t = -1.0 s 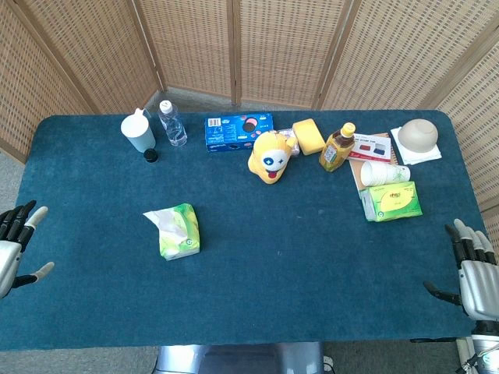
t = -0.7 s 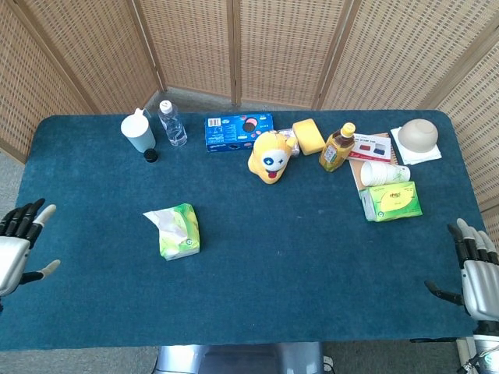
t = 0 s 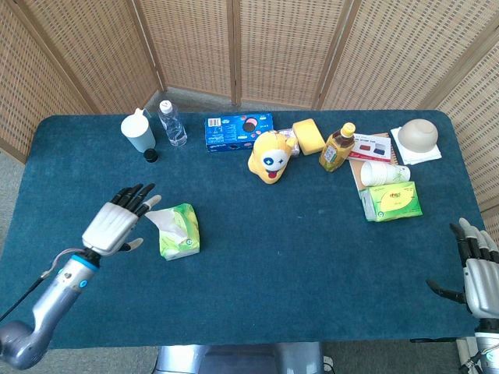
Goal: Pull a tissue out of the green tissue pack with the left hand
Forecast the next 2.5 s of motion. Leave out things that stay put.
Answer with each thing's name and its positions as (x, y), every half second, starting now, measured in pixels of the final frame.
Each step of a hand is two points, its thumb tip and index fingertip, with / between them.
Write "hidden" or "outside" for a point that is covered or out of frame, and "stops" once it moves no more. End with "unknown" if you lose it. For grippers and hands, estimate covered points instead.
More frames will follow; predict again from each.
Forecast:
white tissue: (168, 224) (168, 224) (167, 227) (162, 249) (158, 285) (148, 295)
left robot hand: (142, 240)/(160, 196) (168, 238)/(179, 209) (165, 225)/(173, 213) (150, 248)/(158, 239) (141, 290)/(148, 283) (135, 305)/(141, 300)

